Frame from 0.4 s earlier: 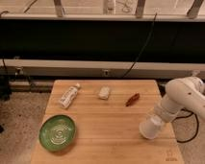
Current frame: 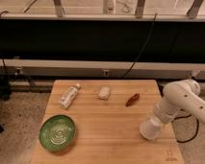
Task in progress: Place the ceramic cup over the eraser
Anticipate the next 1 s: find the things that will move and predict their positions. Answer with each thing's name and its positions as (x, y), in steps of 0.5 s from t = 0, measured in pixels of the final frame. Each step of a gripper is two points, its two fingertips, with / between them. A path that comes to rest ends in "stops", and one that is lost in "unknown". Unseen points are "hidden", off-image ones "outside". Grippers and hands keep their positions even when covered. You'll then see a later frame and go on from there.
white ceramic cup: (151, 129) (151, 130) (149, 136)
robot's right gripper: (160, 133)/(145, 120) (164, 136)/(143, 118) (166, 136)/(144, 117)

